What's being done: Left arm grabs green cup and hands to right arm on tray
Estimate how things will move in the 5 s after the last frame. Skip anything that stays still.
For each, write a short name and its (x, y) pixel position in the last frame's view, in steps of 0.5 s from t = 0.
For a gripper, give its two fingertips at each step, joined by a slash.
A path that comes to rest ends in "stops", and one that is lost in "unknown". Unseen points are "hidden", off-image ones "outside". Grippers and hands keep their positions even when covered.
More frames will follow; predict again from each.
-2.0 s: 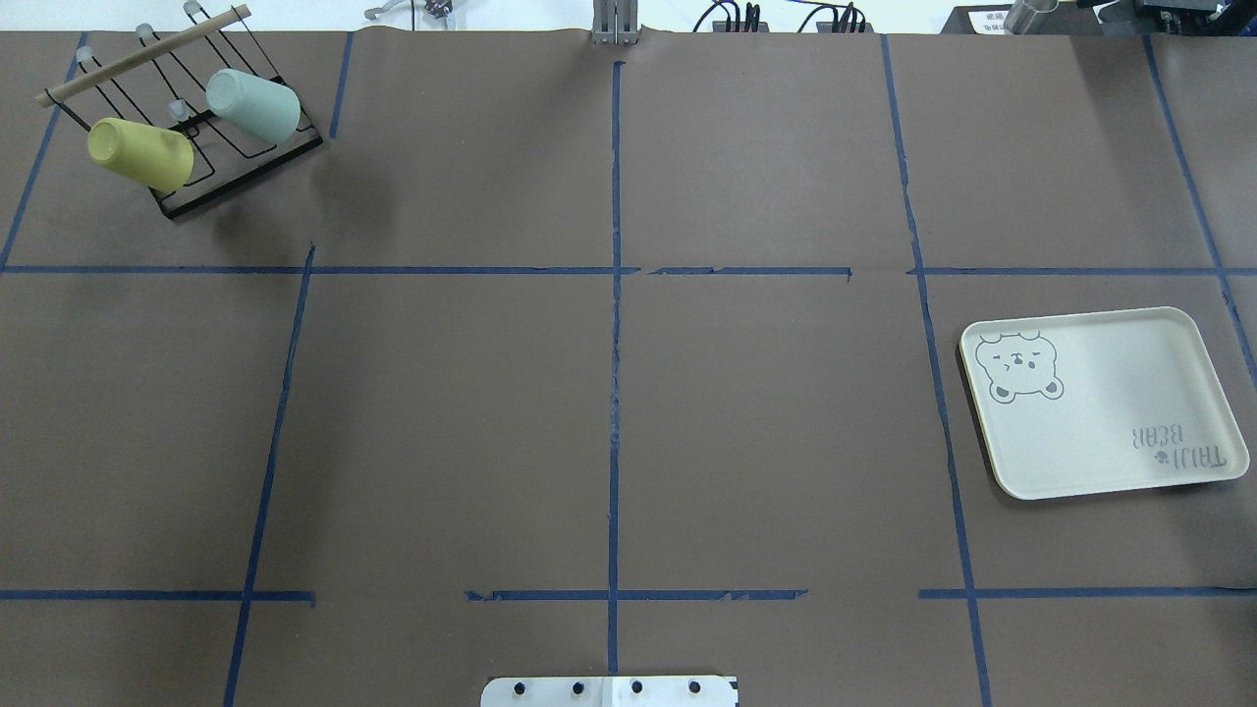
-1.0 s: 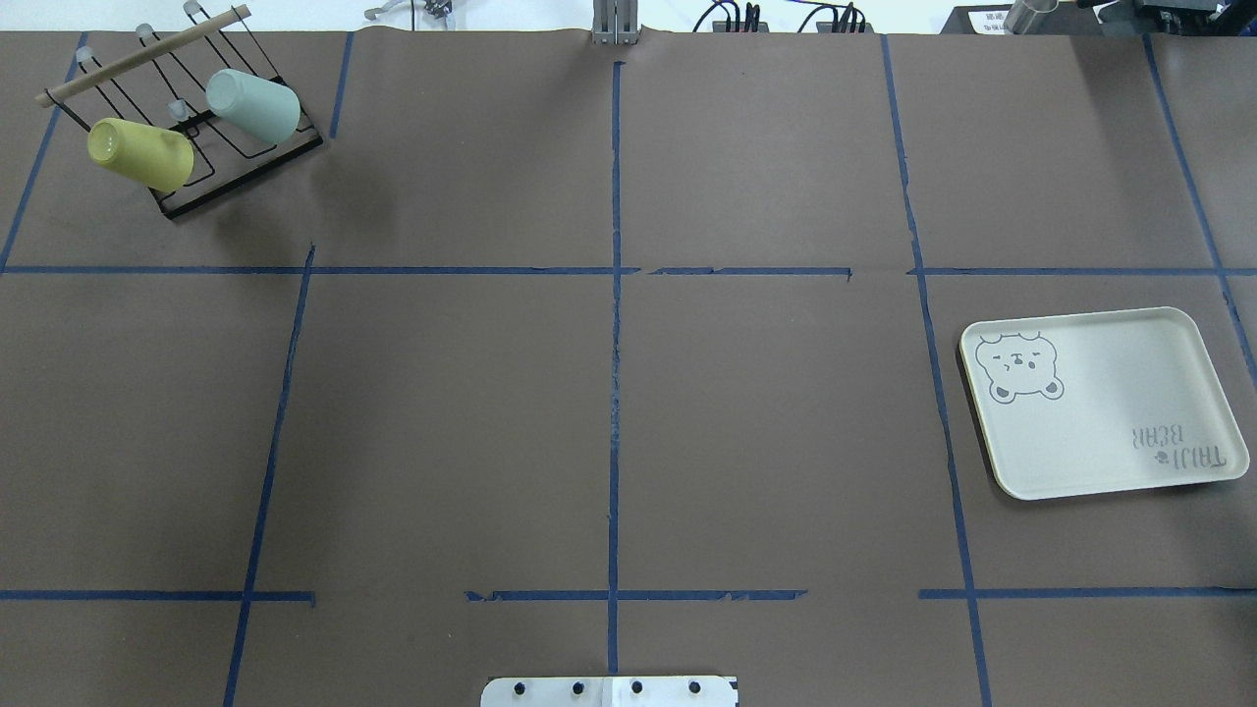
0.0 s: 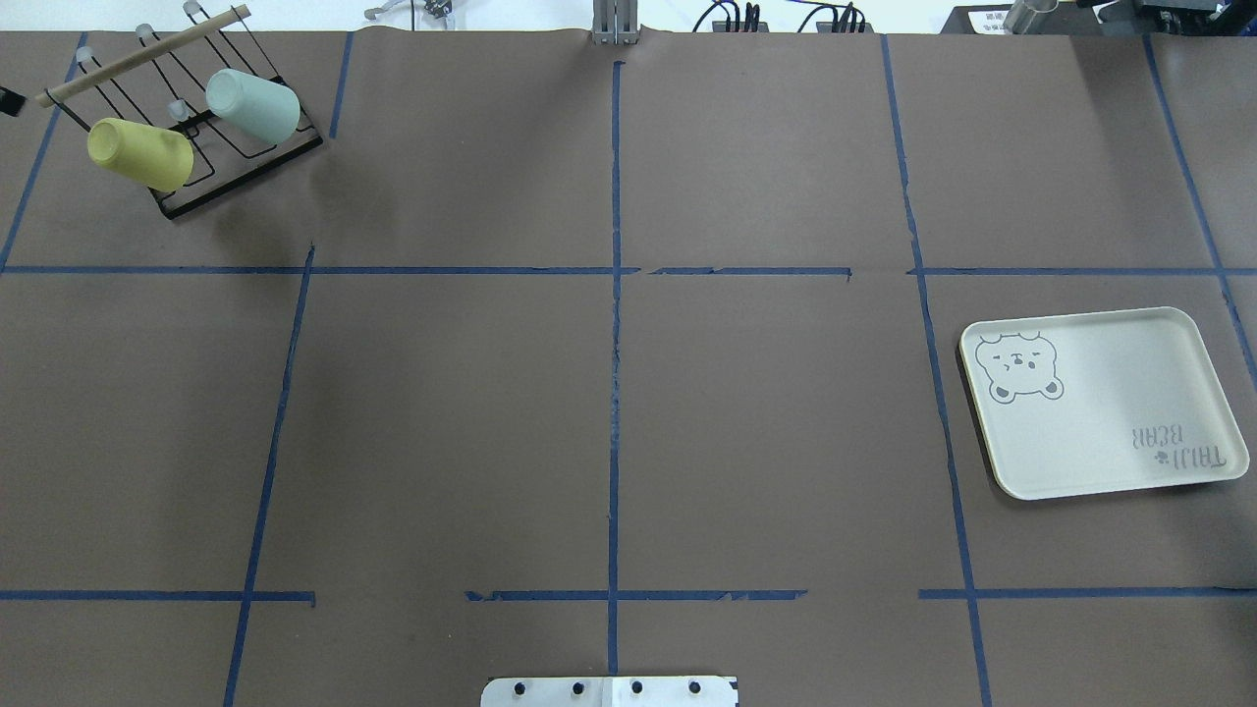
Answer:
pale green cup: (253, 104) (253, 104) (253, 104) (253, 104) (253, 104) (253, 104) (253, 104) (253, 98) (242, 77) (175, 46) (249, 93)
robot's left gripper: outside/(14, 104) (111, 49)/(175, 81) (160, 48)/(221, 75) (196, 68)/(257, 94) (208, 77)/(270, 103) (208, 85)/(270, 111) (210, 90)/(268, 114) (226, 90)/(269, 106) (212, 68)/(255, 82) (135, 37)/(181, 47) (199, 82)/(245, 81)

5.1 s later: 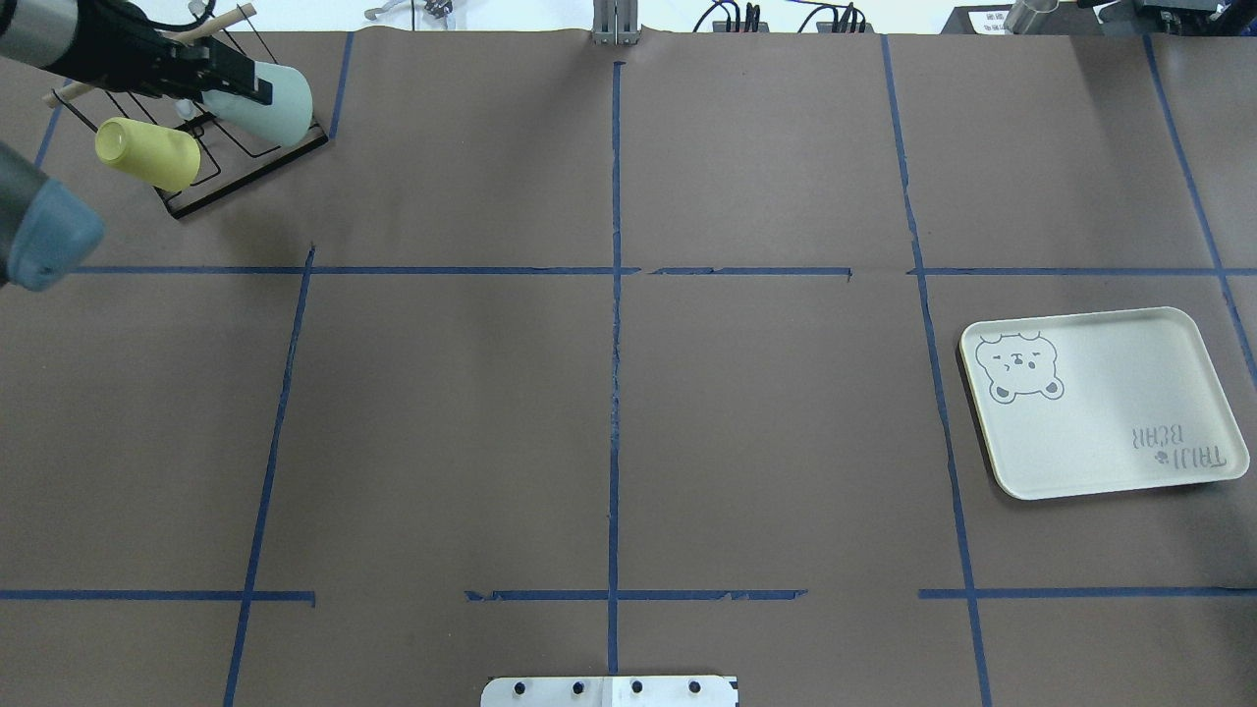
pale green cup: (261, 100) (350, 149) (410, 196) (457, 248) (504, 303) (550, 359) (566, 386) (576, 405) stops
robot's left gripper: (219, 94)/(265, 92) (317, 147)/(357, 136) (377, 196)/(407, 174) (433, 266)/(455, 245) (489, 328)/(507, 304) (526, 370)/(541, 345) (543, 413)/(554, 387) (550, 418)/(561, 391) (554, 416)/(565, 387) stops
robot's right gripper: outside (1174, 271)/(1226, 272) (1033, 253)/(1072, 267) (957, 242)/(965, 267) (804, 296)/(793, 331) (717, 331)/(703, 370) (694, 326)/(683, 367) (659, 321)/(654, 365) (638, 342)/(635, 385) (622, 342)/(620, 385) (612, 342)/(613, 385)

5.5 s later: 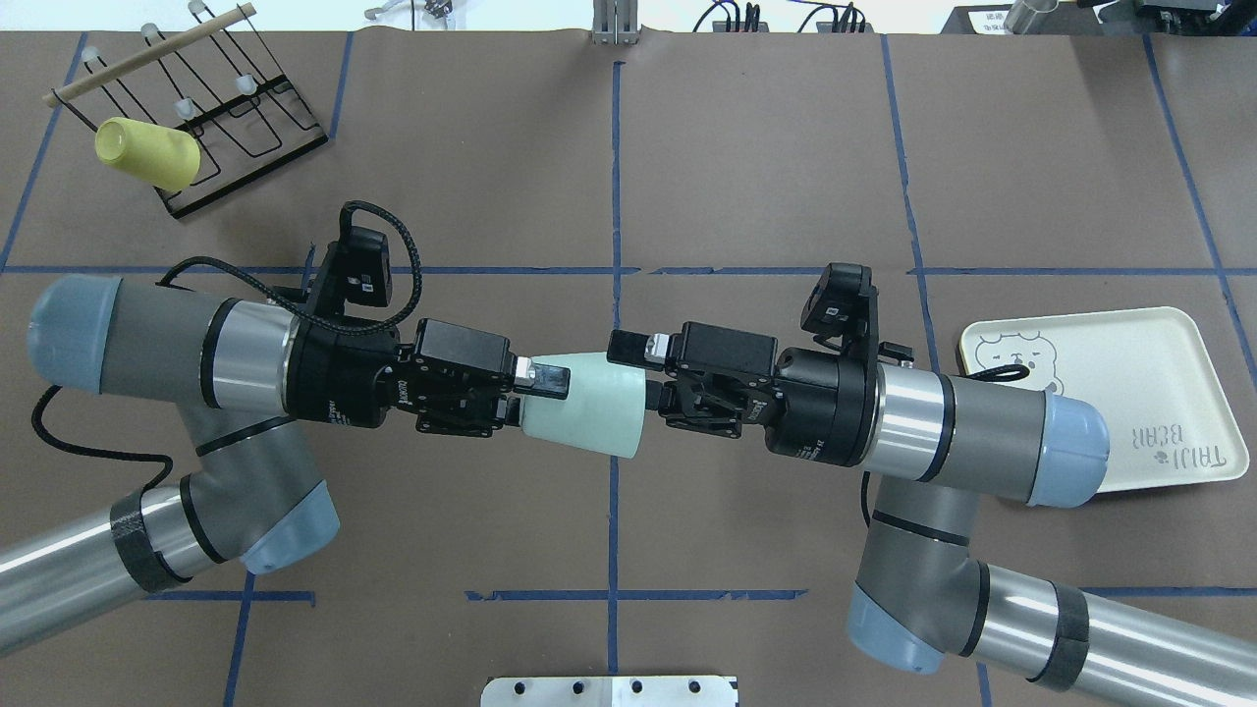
pale green cup: (585, 403) (586, 402) (589, 397) (591, 394) (593, 391) (601, 375) (652, 337) (771, 290) (895, 286) (1021, 302) (1147, 319)
robot's left gripper: (559, 416)/(571, 386) (559, 416)/(571, 386) (563, 411)/(574, 381) (564, 410)/(576, 378) (548, 400)/(562, 351) (551, 317)/(567, 257) (501, 250)/(545, 207) (373, 213)/(437, 191) (194, 203)/(276, 211) outside/(13, 227) outside
robot's right gripper: (603, 350)/(605, 385) (594, 359)/(596, 378) (594, 362)/(595, 377) (593, 365)/(594, 375) (596, 370)/(596, 372) (598, 363)/(599, 365) (621, 316)/(623, 318) (733, 260)/(735, 262) (881, 269)/(884, 269) (1051, 279)/(1055, 279) (1159, 318)/(1162, 317)

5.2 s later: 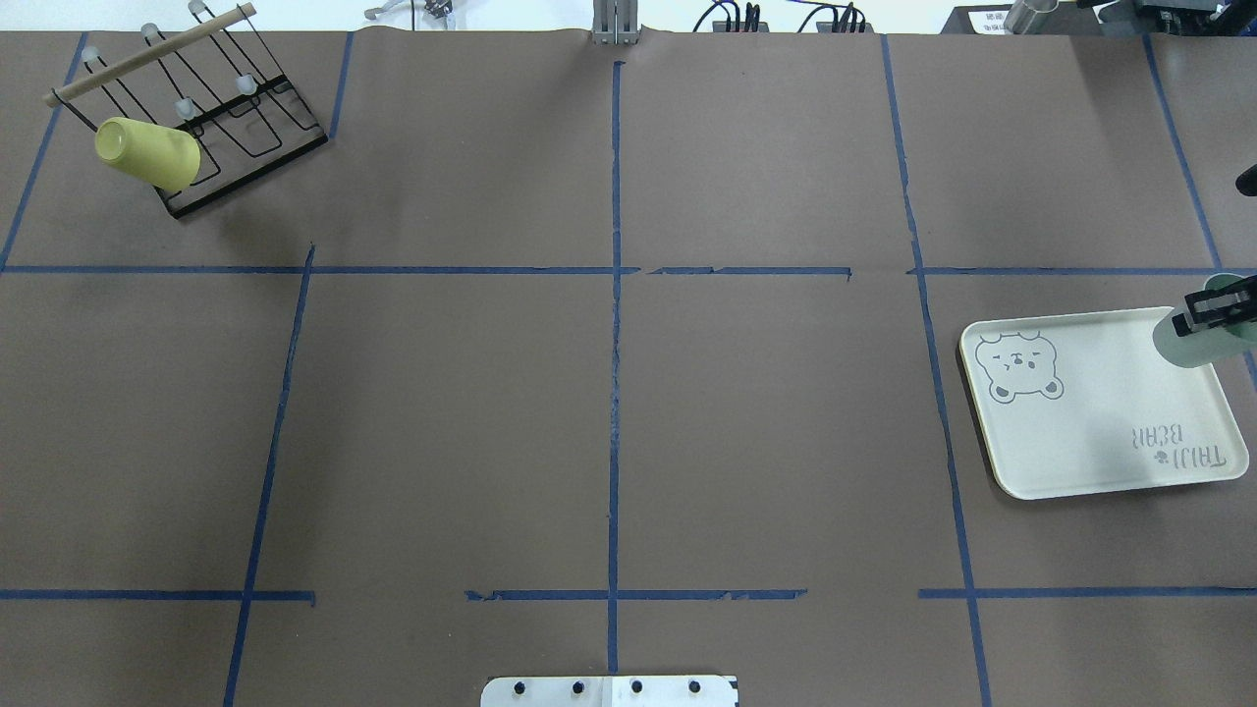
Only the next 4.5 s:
pale green cup: (1202, 326) (1180, 337) (1157, 348) (1132, 360) (1121, 365) stops
robot's right gripper: (1173, 329)/(1177, 329) (1182, 339)/(1186, 338) (1117, 352)/(1120, 352) (1092, 365)/(1098, 365) (1075, 366)/(1131, 361) (1226, 332)/outside outside outside stops

